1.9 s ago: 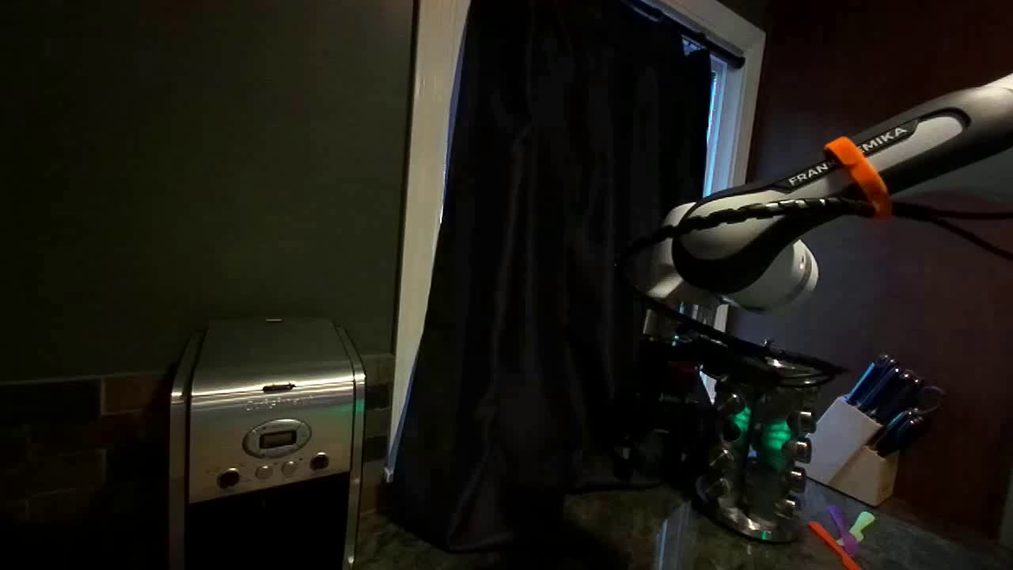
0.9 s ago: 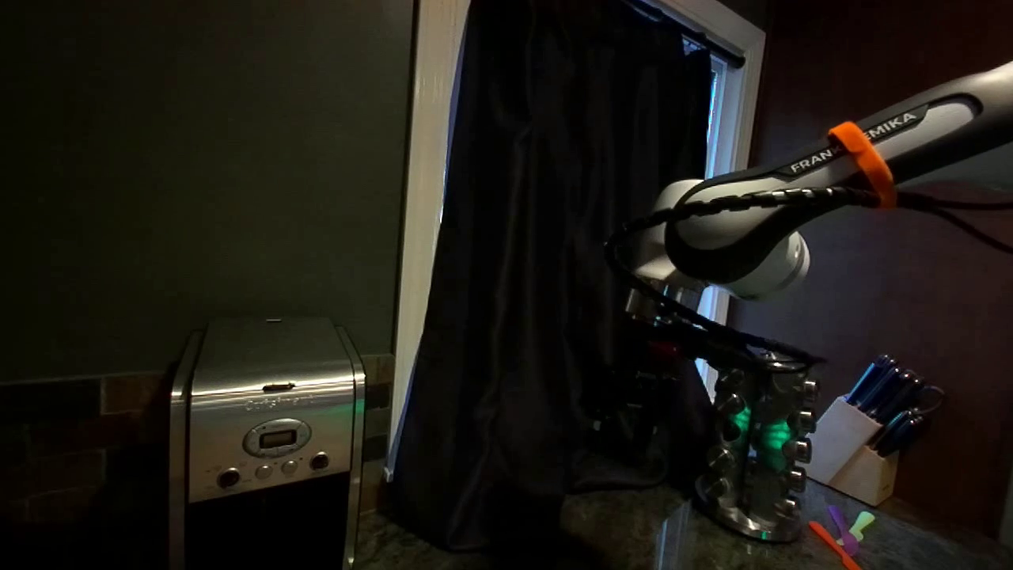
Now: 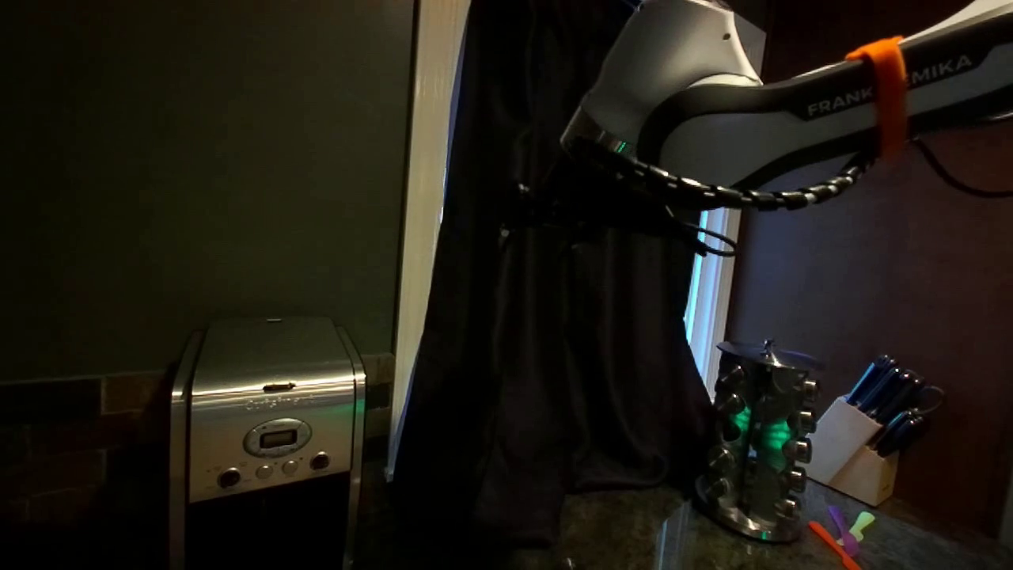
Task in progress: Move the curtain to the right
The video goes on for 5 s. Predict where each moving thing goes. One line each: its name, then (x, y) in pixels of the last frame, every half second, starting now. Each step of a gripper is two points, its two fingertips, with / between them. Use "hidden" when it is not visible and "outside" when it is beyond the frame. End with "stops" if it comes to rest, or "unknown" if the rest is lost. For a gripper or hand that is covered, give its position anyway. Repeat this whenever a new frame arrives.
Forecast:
black robot gripper: (503, 271)/(552, 287) (500, 256)/(549, 272) (509, 242)/(556, 257) (499, 230)/(545, 245) (474, 232)/(519, 245) (454, 246)/(500, 256) (450, 251)/(495, 261) (455, 249)/(497, 260) (461, 249)/(500, 260) (472, 244)/(509, 255) (498, 240)/(527, 250)

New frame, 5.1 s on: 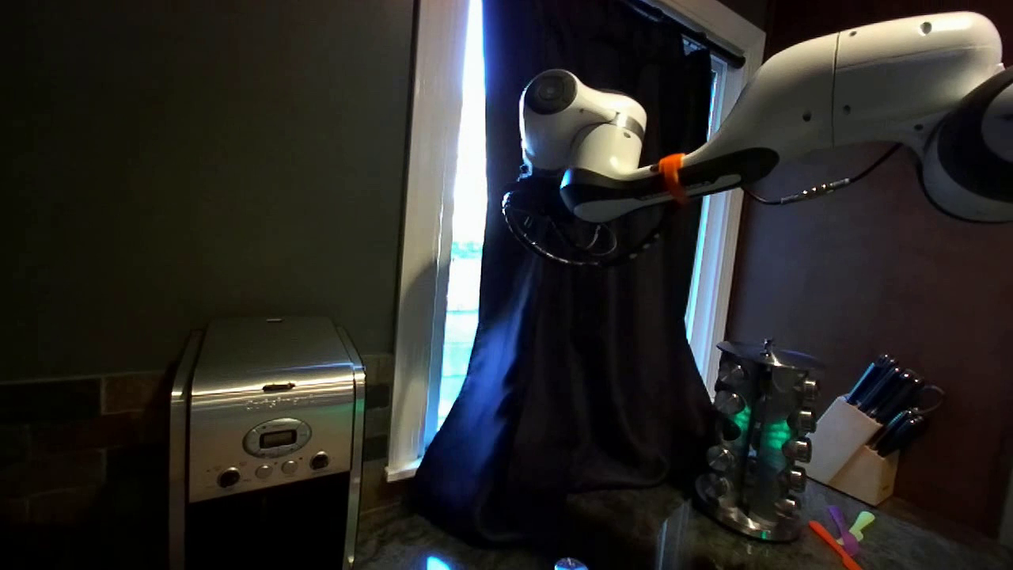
black robot gripper: (506, 239)/(533, 249) (523, 236)/(545, 244) (524, 234)/(557, 243) (527, 227)/(569, 238) (519, 220)/(563, 233) (500, 215)/(541, 231) (481, 210)/(519, 228) (483, 193)/(518, 213) (478, 184)/(511, 204) (469, 182)/(499, 202) (503, 179)/(524, 193)

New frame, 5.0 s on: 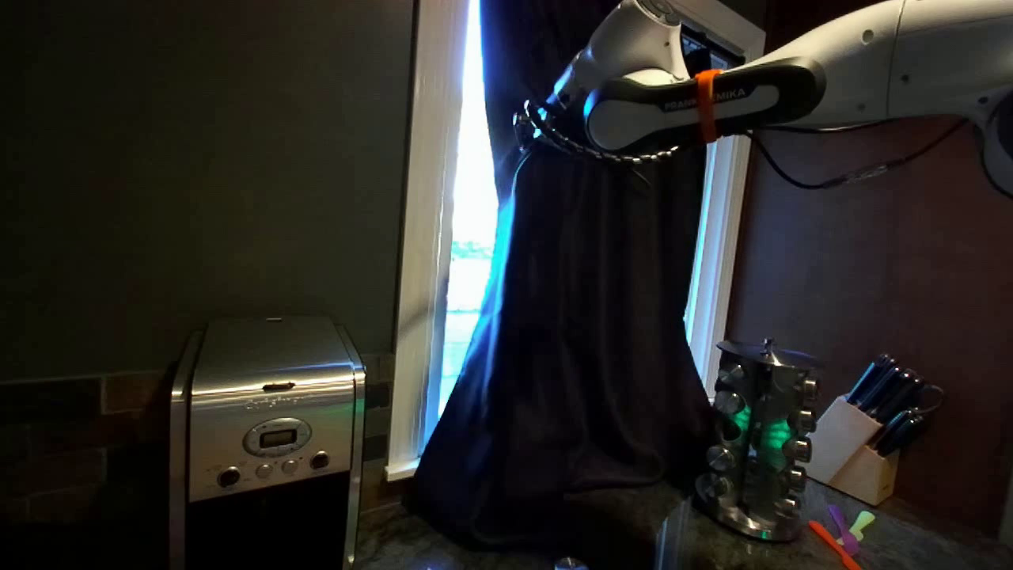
black curtain: (581, 275) (596, 275) (609, 272) (618, 269) (621, 267) (608, 263) (600, 270) stops
black robot gripper: (503, 179)/(524, 193) (542, 173)/(557, 183) (568, 170)/(581, 177) (583, 168)/(596, 175) (580, 170)/(594, 177) (544, 179)/(567, 187) (504, 178)/(537, 187) (481, 166)/(527, 174) (455, 152)/(521, 160) (460, 144)/(512, 160) (457, 152)/(505, 168)

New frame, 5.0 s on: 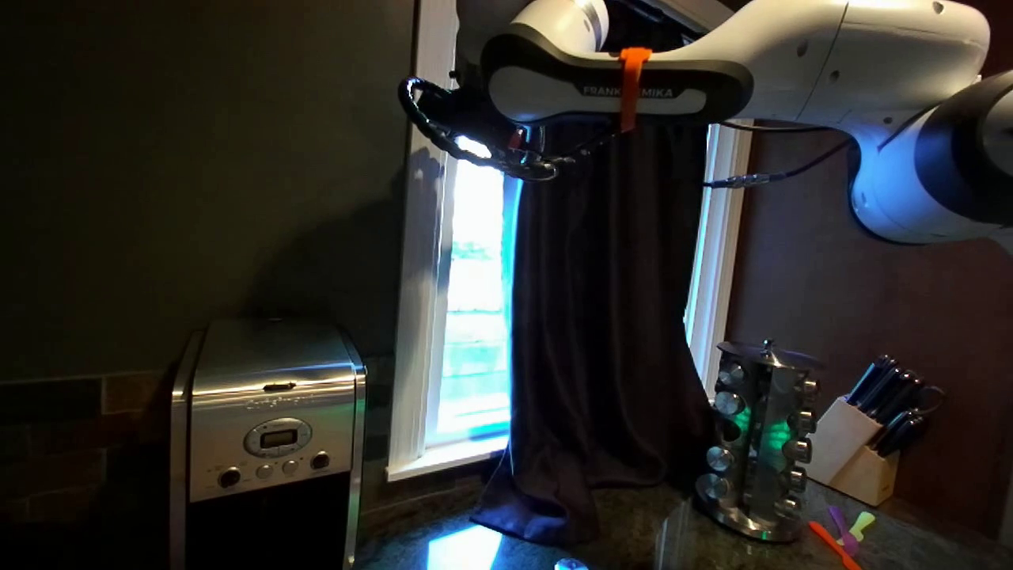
black curtain: (603, 271) (603, 271) (603, 271) (602, 271) (602, 271) (603, 272) (605, 274) (609, 279) (613, 283) (638, 284) (663, 285)
black robot gripper: (457, 152)/(505, 168) (463, 161)/(508, 175) (476, 170)/(517, 182) (490, 179)/(526, 189) (503, 188)/(535, 196) (514, 183)/(543, 191) (526, 177)/(551, 185) (548, 169)/(568, 177) (570, 161)/(586, 168) (613, 168)/(627, 174) (654, 174)/(667, 179)

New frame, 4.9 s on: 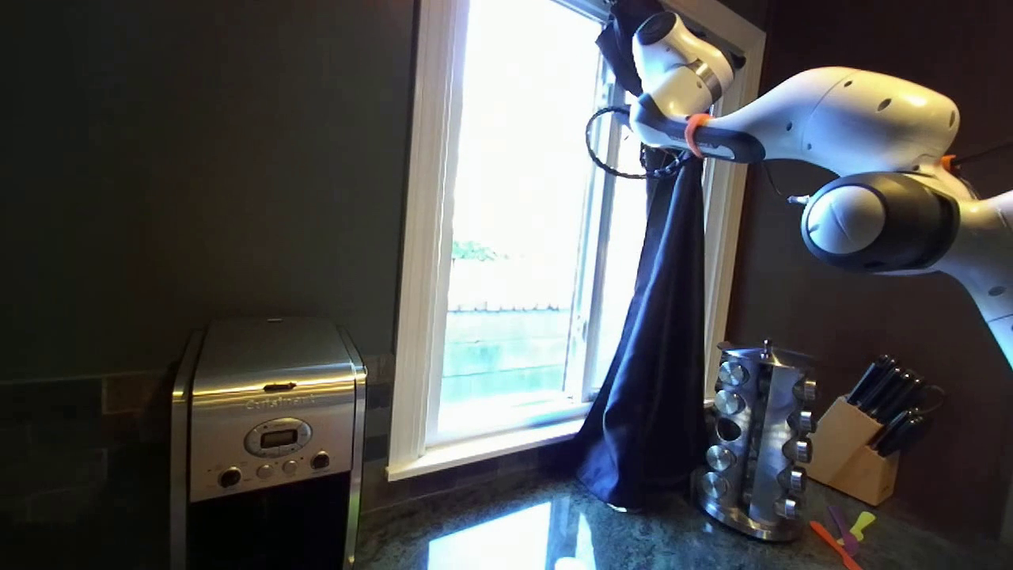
black curtain: (660, 285) (681, 288) (687, 288) (688, 287) (688, 287) (694, 285) (700, 285) (701, 282) (700, 277) stops
black robot gripper: (651, 174)/(663, 179) (675, 174)/(688, 179) (684, 169)/(696, 174) (683, 177)/(696, 182) (682, 184)/(695, 189) (691, 185)/(704, 190) (700, 185)/(713, 190) (701, 187)/(714, 192) (690, 198)/(709, 203) (682, 209)/(707, 213) (677, 215)/(707, 219)

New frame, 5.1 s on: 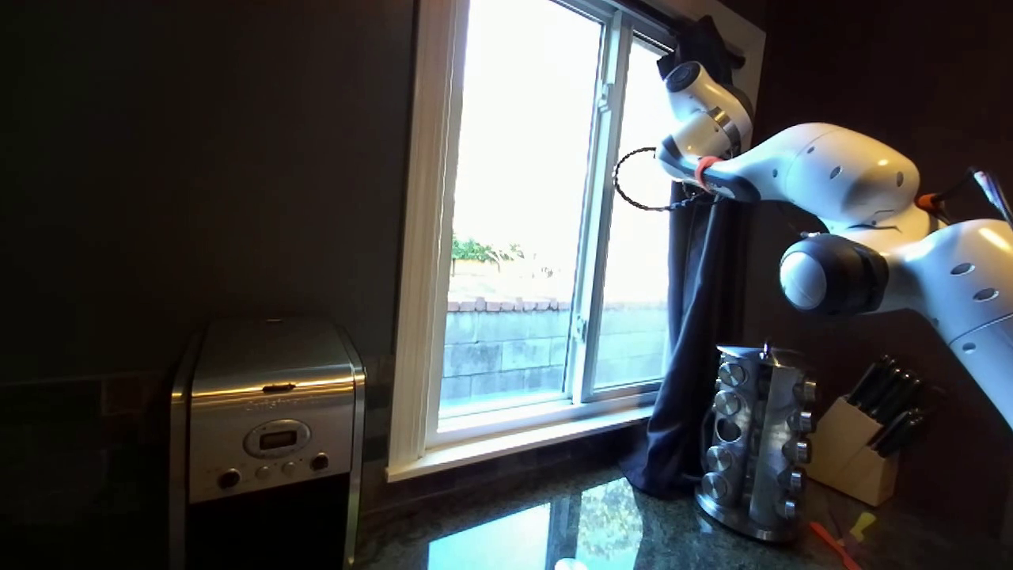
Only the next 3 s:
black robot gripper: (676, 217)/(707, 220) (674, 199)/(709, 201) (675, 175)/(712, 175) (668, 160)/(707, 160) stops

